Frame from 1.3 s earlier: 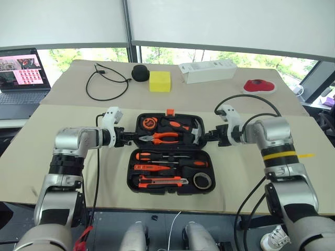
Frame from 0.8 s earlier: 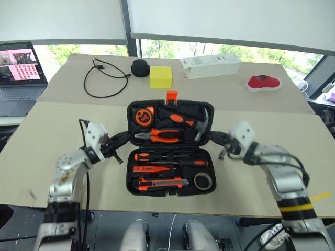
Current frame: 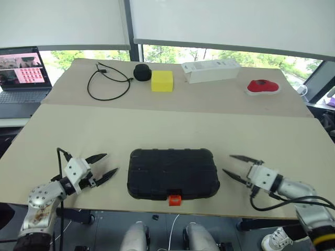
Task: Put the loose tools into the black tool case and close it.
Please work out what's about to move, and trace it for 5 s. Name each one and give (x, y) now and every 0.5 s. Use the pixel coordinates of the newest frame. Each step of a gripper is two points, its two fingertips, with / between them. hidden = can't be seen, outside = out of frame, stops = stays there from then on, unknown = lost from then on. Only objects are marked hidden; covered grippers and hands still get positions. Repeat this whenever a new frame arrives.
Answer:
black tool case: (174, 174) (172, 171) (167, 157) (163, 146) (163, 146) (163, 146) (162, 147) (162, 147) (160, 148) (159, 148) (157, 148)
left gripper: (107, 154)/(118, 168) (122, 151)/(125, 157) (129, 154)/(129, 157) (130, 141)/(130, 143) (152, 131)/(151, 133) (165, 136)/(165, 138) (165, 137)/(164, 139) (164, 138)/(164, 140) (163, 138)/(163, 140) stops
right gripper: (229, 155)/(222, 169) (207, 180)/(205, 185) (189, 170)/(189, 172) (194, 156)/(194, 157) (193, 159)/(193, 160) (186, 155)/(186, 156) (184, 152)/(184, 153) (185, 158)/(185, 159) (183, 158)/(183, 160) (181, 158)/(181, 160) (180, 158)/(180, 159)

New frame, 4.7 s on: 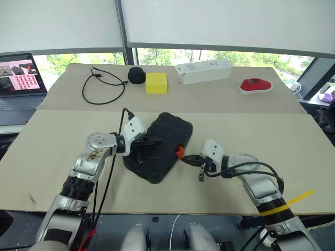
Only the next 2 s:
left gripper: (162, 139)/(162, 141) (161, 139)/(161, 141) (160, 140)/(160, 142) (136, 147)/(139, 154) (90, 160)/(102, 179)
right gripper: (181, 158)/(181, 160) (179, 158)/(179, 159) (177, 157)/(177, 159) (191, 155)/(189, 164) (221, 152)/(217, 176)

